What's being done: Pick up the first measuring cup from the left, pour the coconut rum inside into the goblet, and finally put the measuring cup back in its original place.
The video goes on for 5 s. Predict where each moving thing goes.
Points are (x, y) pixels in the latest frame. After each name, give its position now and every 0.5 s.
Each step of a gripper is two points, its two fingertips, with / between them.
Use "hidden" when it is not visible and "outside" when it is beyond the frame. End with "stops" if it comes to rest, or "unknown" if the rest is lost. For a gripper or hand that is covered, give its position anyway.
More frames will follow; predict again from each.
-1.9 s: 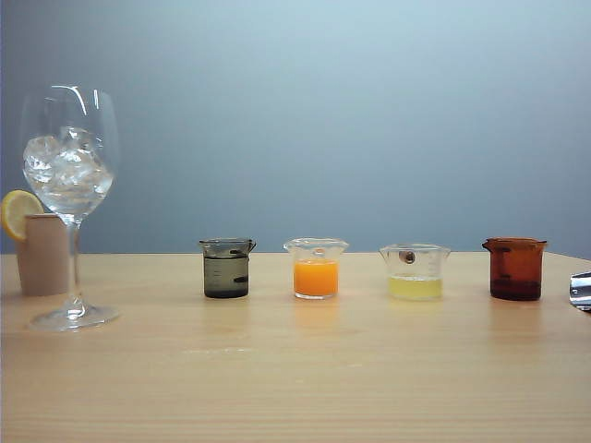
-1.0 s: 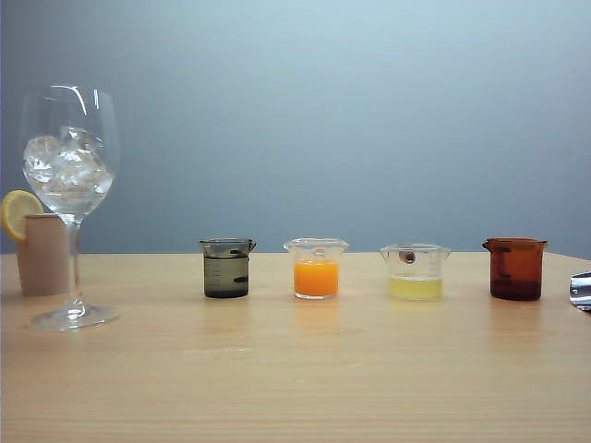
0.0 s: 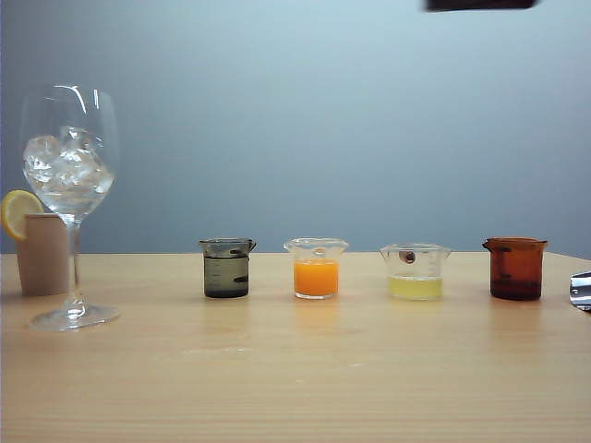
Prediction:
robot's right gripper: (417, 6)/(421, 7) (341, 91)/(345, 93) (256, 172)/(260, 173) (200, 229)/(220, 234) (173, 258)/(258, 269) (172, 265)/(248, 273) (198, 270)/(270, 278) (194, 270)/(264, 276) (203, 275)/(266, 281) (204, 275)/(267, 281) (203, 276)/(262, 283)

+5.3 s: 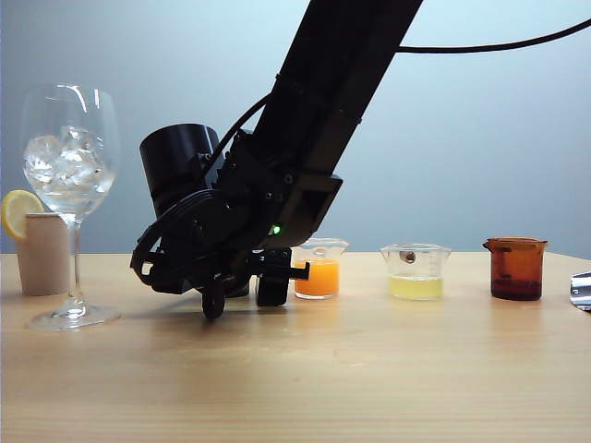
smoky gray measuring cup: (226, 268) (226, 268) (226, 268) (215, 267) (203, 267) (202, 212) (226, 194) (248, 154) (245, 99) (217, 45) (162, 41)
clear goblet with ice: (71, 208) (71, 208) (71, 208) (71, 208) (71, 208) (58, 208) stops
robot's right gripper: (204, 277)/(260, 283) (204, 273)/(261, 277) (206, 269)/(263, 272) (203, 268)/(242, 271) (185, 267)/(227, 268) (181, 213)/(223, 214) (206, 198)/(246, 198) (234, 170)/(271, 168) (236, 100)/(271, 106) (180, 44)/(216, 60) (125, 39)/(166, 53)

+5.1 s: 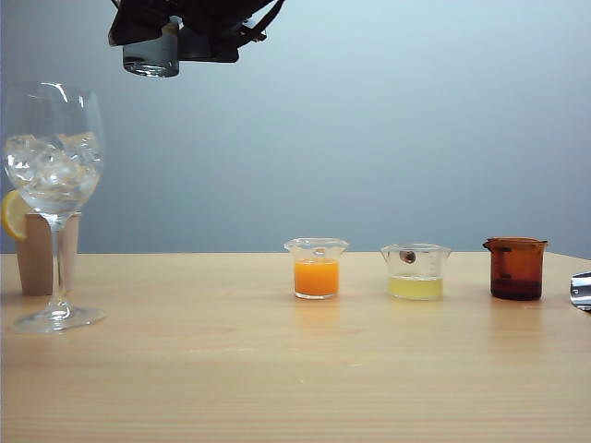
smoky gray measuring cup: (150, 40) (144, 34) (140, 37) (137, 44) (128, 44) (118, 50) (110, 53) (106, 54) (99, 52) (92, 50) (90, 48)
robot's right gripper: (116, 39)/(159, 53) (109, 38)/(153, 46) (105, 43)/(149, 51) (104, 50)/(146, 57) (99, 53)/(140, 55) (85, 58)/(125, 55) (79, 64)/(117, 54) (81, 67)/(115, 51) (75, 68)/(107, 49) (71, 69)/(101, 47) (68, 69)/(97, 44)

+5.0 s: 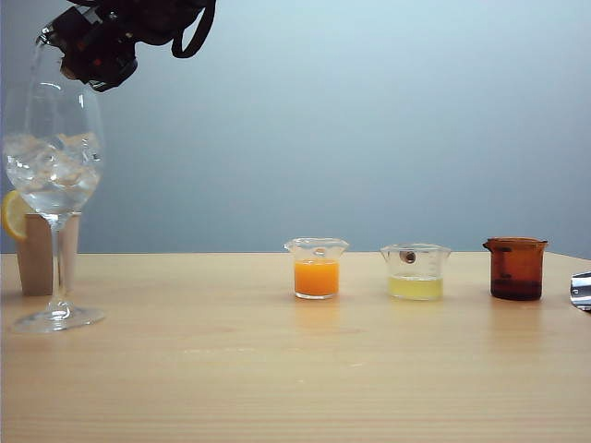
smoky gray measuring cup: (90, 48) (88, 44) (87, 42) (86, 40) (86, 38) (86, 36) (86, 35) (86, 34) (87, 34) (87, 34) (99, 38)
robot's right gripper: (68, 69)/(97, 44) (69, 68)/(96, 41) (69, 70)/(93, 40) (69, 71)/(90, 39) (71, 72)/(88, 37) (72, 73)/(87, 36) (76, 76)/(84, 34) (78, 76)/(82, 33) (80, 75)/(79, 30) (80, 75)/(79, 30) (91, 78)/(95, 36)

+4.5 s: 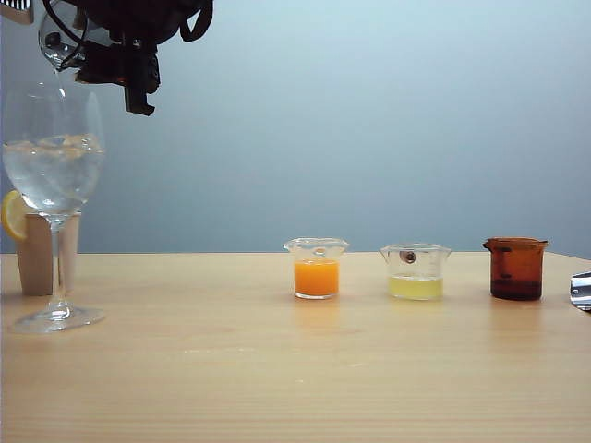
smoky gray measuring cup: (87, 34) (101, 39) (190, 49) (223, 84) (212, 132) (190, 185) (172, 234) (163, 240) (163, 248) (164, 246) (167, 262)
robot's right gripper: (80, 75)/(79, 30) (96, 79)/(101, 37) (170, 64)/(196, 43) (200, 91)/(234, 86) (178, 131)/(217, 129) (139, 179)/(184, 176) (142, 235)/(187, 229) (133, 242)/(177, 236) (136, 250)/(180, 247) (139, 247)/(180, 244) (142, 264)/(183, 260)

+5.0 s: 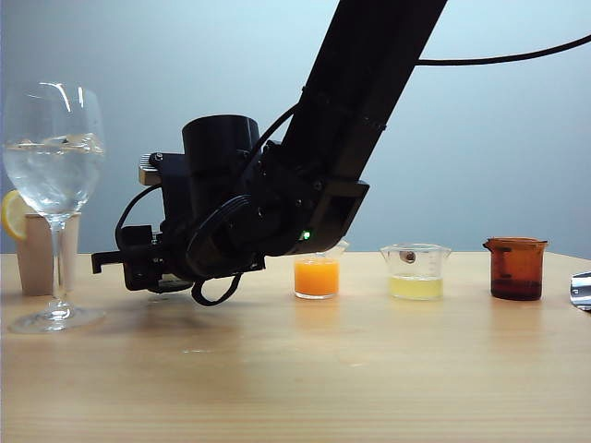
robot's right gripper: (142, 264)/(183, 260) (134, 271)/(189, 265) (135, 286)/(196, 280) (140, 260)/(198, 255) (203, 146)/(208, 146) outside outside (559, 2)/(564, 2) (559, 3)/(564, 2) (558, 4)/(563, 3) outside

